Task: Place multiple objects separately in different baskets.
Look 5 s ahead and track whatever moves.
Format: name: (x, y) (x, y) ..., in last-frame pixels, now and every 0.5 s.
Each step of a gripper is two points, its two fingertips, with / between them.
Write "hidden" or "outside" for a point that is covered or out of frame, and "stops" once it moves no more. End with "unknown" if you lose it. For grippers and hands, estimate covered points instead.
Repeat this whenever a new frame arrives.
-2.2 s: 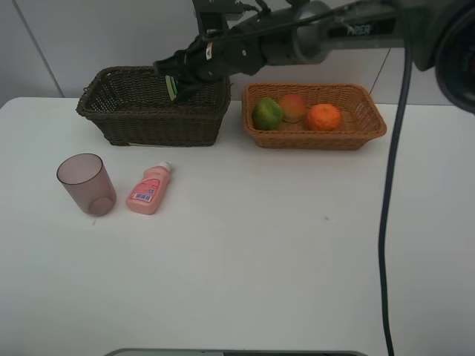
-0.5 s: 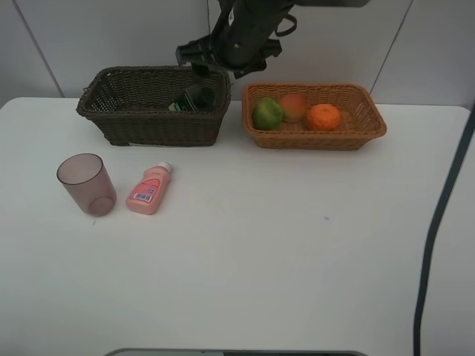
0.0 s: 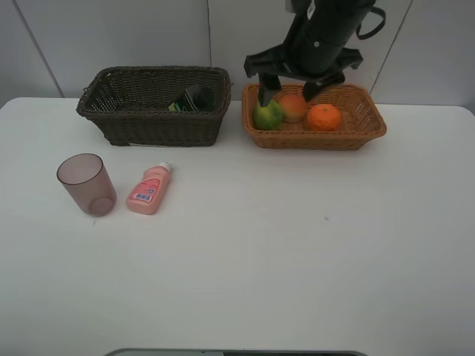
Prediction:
right gripper: (263, 106)/(307, 101) (386, 129)/(443, 132) outside outside outside outside outside outside outside outside outside

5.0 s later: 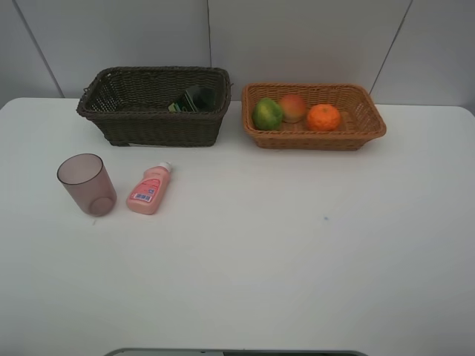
left gripper: outside outside (6, 132)/(59, 139) (25, 136)/(82, 145) (32, 136)/(90, 146) (44, 133)/(102, 142) (50, 140)/(107, 146) (57, 154)/(114, 159) (72, 165)/(125, 173) (86, 177)/(137, 187) (90, 184)/(140, 194)

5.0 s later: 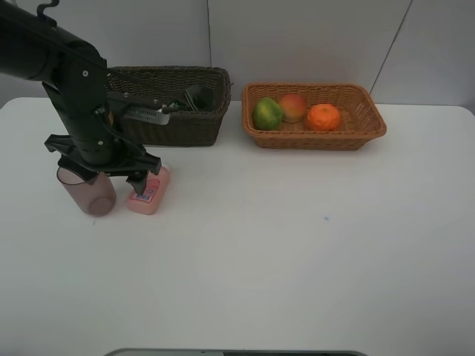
translucent pink cup: (87, 185) (87, 186) (91, 186) (92, 185) (92, 183) (91, 178) (92, 148) (93, 64) (112, 80) (120, 92) (128, 99)
left gripper: (91, 185)/(140, 195) (100, 191)/(126, 197) (107, 194)/(118, 196) (109, 193)/(117, 195) (109, 191)/(117, 192) (108, 186)/(116, 187) (110, 155)/(119, 156) (113, 69)/(121, 70) (125, 81)/(133, 83) (129, 96)/(139, 97) (118, 100)/(149, 100)

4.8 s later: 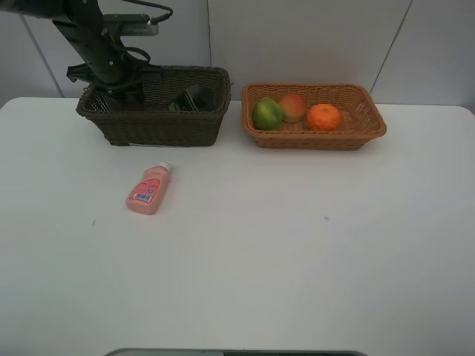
pink bottle with white cap: (149, 189) (149, 189) (149, 189) (149, 189) (149, 189) (149, 189) (149, 189) (149, 189) (150, 189) (150, 187) (148, 147)
left gripper: (131, 103)/(142, 105) (107, 91)/(150, 90) (93, 86)/(141, 88) (91, 142)/(141, 151) (108, 171)/(156, 182) (123, 184)/(166, 194) (125, 197)/(166, 209) (128, 199)/(166, 212) (129, 199)/(163, 210) (130, 197)/(161, 208) (127, 159)/(160, 168)

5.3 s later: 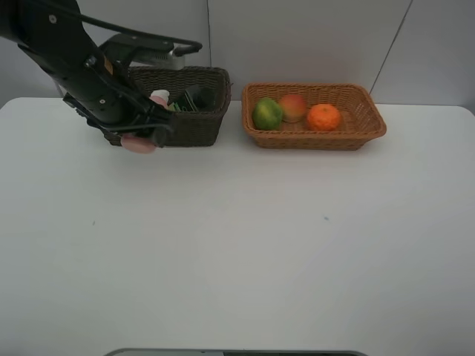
pink bottle with white cap: (146, 124) (154, 70) (166, 56) (171, 75) (167, 88) (162, 104) (151, 108) stops
left gripper: (125, 137)/(160, 146) (140, 87)/(169, 93) (154, 77)/(182, 82) (159, 96)/(188, 98) (157, 102)/(187, 102) (149, 98)/(185, 99) (118, 88)/(159, 89) (76, 84)/(125, 82) outside outside outside

